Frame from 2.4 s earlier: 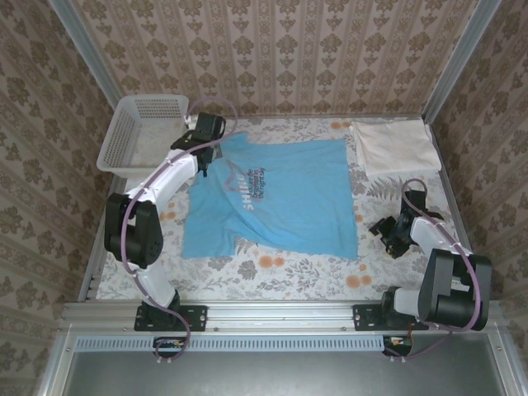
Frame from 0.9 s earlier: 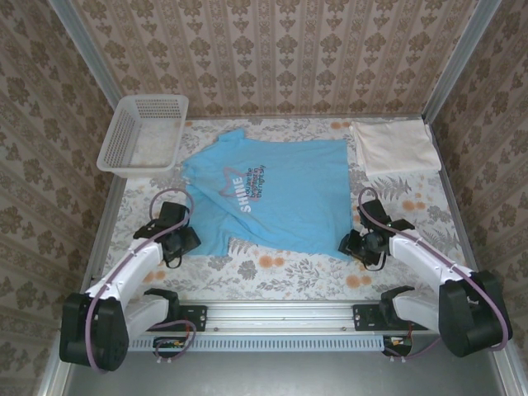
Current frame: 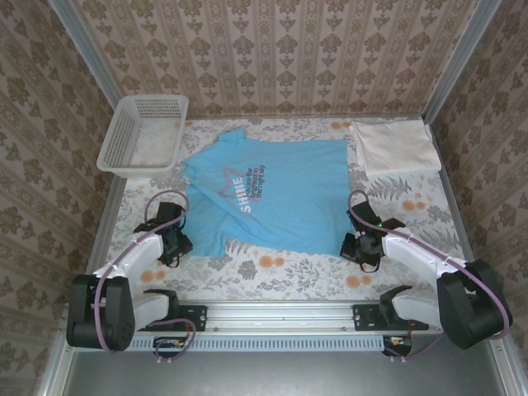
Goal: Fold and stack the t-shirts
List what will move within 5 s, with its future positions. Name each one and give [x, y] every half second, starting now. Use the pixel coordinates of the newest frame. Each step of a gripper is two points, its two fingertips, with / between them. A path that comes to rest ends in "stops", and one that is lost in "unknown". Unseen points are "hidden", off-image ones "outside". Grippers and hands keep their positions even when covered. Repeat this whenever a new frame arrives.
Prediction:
blue printed t-shirt: [268, 196] [268, 196] [268, 175] [270, 186] [273, 197] [272, 207] [272, 217] [264, 208] [256, 192] stops
robot's left gripper: [173, 256]/[183, 249] [180, 244]/[180, 244] [188, 158]/[188, 158] [175, 65]/[175, 65] [186, 219]/[192, 218] [187, 207]/[203, 202] [213, 196]/[225, 193] [208, 161]/[220, 157] [209, 152]/[229, 146] [192, 191]/[208, 184] [170, 253]/[185, 243]
robot's right gripper: [348, 257]/[349, 257] [348, 255]/[348, 256] [341, 179]/[342, 179] [374, 85]/[375, 85] [360, 213]/[360, 213] [359, 214]/[371, 222] [325, 196]/[336, 201] [312, 175]/[322, 180] [311, 154]/[326, 162] [330, 207]/[342, 210] [320, 214]/[331, 215]

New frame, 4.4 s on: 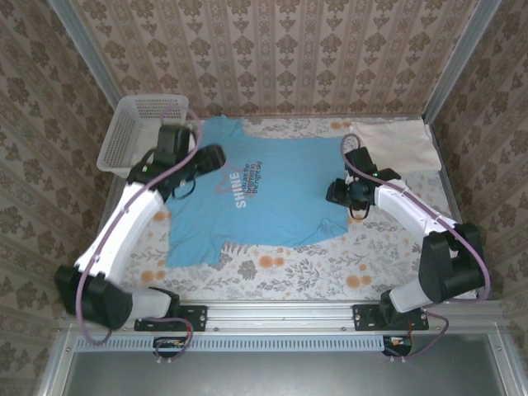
blue printed t-shirt: [256, 192] [256, 192] [256, 192] [256, 192] [256, 192] [257, 193] [258, 193] [258, 193] [258, 193] [262, 193] [267, 194]
robot's left gripper: [201, 162]/[220, 155] [172, 249]/[187, 240] [164, 265]/[176, 252] [159, 265]/[170, 252] [158, 264]/[169, 251] [163, 263]/[173, 253] [170, 259]/[170, 259] [172, 253]/[172, 253] [171, 251]/[171, 251] [172, 250]/[172, 250] [186, 251]/[186, 251]
robot's right gripper: [330, 197]/[343, 201] [321, 214]/[332, 215] [321, 217]/[331, 218] [323, 219]/[326, 219] [330, 223]/[331, 223] [344, 235]/[345, 235] [349, 248]/[350, 248] [350, 245]/[356, 249] [340, 253]/[350, 257] [346, 250]/[347, 250] [365, 249]/[366, 249]

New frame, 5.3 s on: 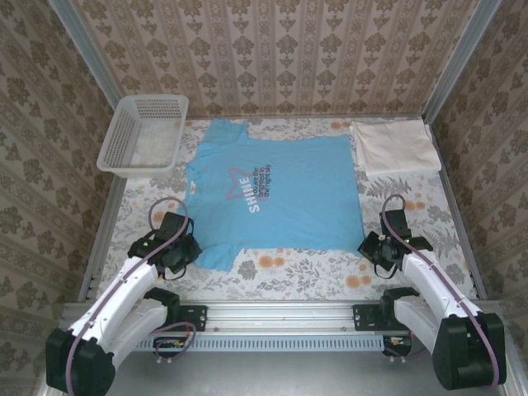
blue printed t-shirt: [271, 196] [271, 191] [271, 185] [272, 179] [272, 178] [273, 177] [272, 177] [270, 178] [269, 179] [269, 179] [268, 191]
robot's left gripper: [192, 253]/[192, 253] [186, 222]/[186, 222] [192, 191]/[192, 191] [197, 185]/[197, 185] [195, 175]/[202, 170] [201, 184]/[211, 179] [202, 212]/[210, 208] [185, 215]/[195, 209] [201, 199]/[209, 195] [206, 215]/[212, 212] [206, 232]/[212, 229]
robot's right gripper: [364, 252]/[364, 252] [363, 227]/[364, 228] [359, 204]/[359, 204] [362, 200]/[363, 201] [360, 193]/[364, 196] [355, 197]/[361, 202] [351, 211]/[359, 218] [352, 209]/[364, 218] [327, 209]/[334, 213] [277, 216]/[284, 218] [279, 227]/[285, 229]

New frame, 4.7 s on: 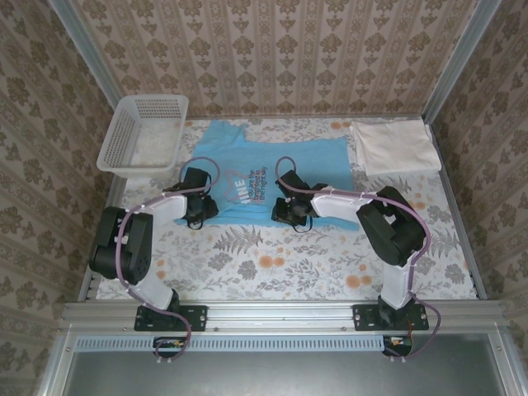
blue printed t-shirt: [269, 179] [267, 199] [272, 215] stops
robot's left gripper: [205, 216]/[211, 213] [206, 239]/[212, 237] [198, 251]/[208, 248] [179, 240]/[181, 238] stops
robot's right gripper: [276, 218]/[282, 220] [282, 240]/[289, 242] [290, 252]/[303, 256] [219, 241]/[231, 237] [213, 255]/[223, 249] [216, 252]/[223, 247] [221, 247]/[223, 246] [218, 251]/[225, 247] [221, 249]/[222, 248] [223, 243]/[224, 243] [226, 236]/[227, 236]

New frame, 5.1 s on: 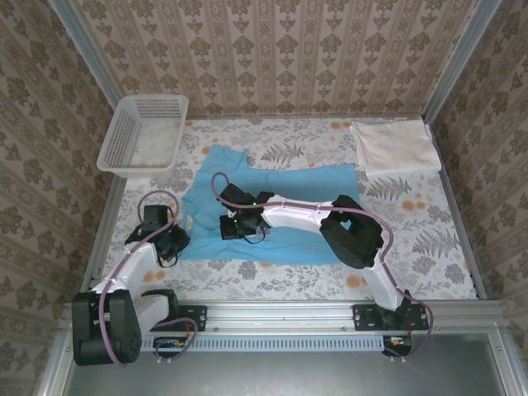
robot's left gripper: [181, 243]/[183, 241] [181, 243]/[183, 241] [180, 243]/[182, 241] [183, 236]/[187, 233] [215, 240]/[219, 239] [202, 250]/[206, 249] [197, 261]/[201, 260] [193, 249]/[199, 247] [192, 153]/[205, 146] [203, 138]/[213, 136] [204, 144]/[214, 142]
robot's right gripper: [226, 235]/[227, 235] [238, 222]/[239, 222] [248, 212]/[252, 213] [282, 206]/[290, 209] [330, 229]/[342, 235] [348, 251]/[355, 255] [349, 259]/[357, 262] [347, 245]/[359, 251] [351, 166]/[364, 174] [343, 157]/[354, 164] [341, 158]/[353, 164]

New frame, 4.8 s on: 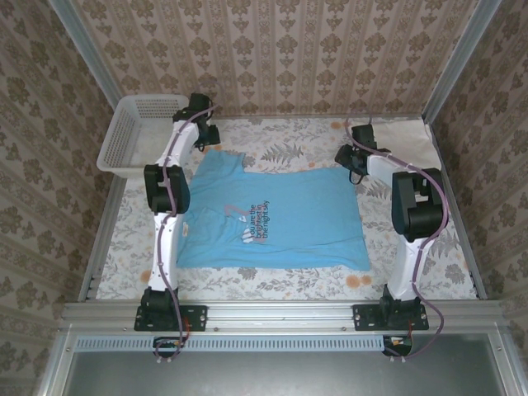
robot's left gripper: [204, 143]/[214, 141] [205, 146]/[214, 145] [208, 149]/[214, 148] [207, 150]/[212, 149] [209, 149]/[211, 149] [210, 149]/[210, 149] [210, 149]/[210, 149] [210, 150]/[210, 150] [214, 136]/[214, 136] [211, 150]/[211, 150] [203, 171]/[203, 171]
robot's right gripper: [342, 157]/[353, 163] [341, 158]/[353, 164] [342, 157]/[354, 163] [343, 157]/[354, 164] [346, 160]/[357, 167] [346, 162]/[355, 167] [347, 164]/[350, 166] [346, 165]/[347, 165] [346, 161]/[346, 161] [348, 169]/[348, 170] [356, 187]/[357, 187]

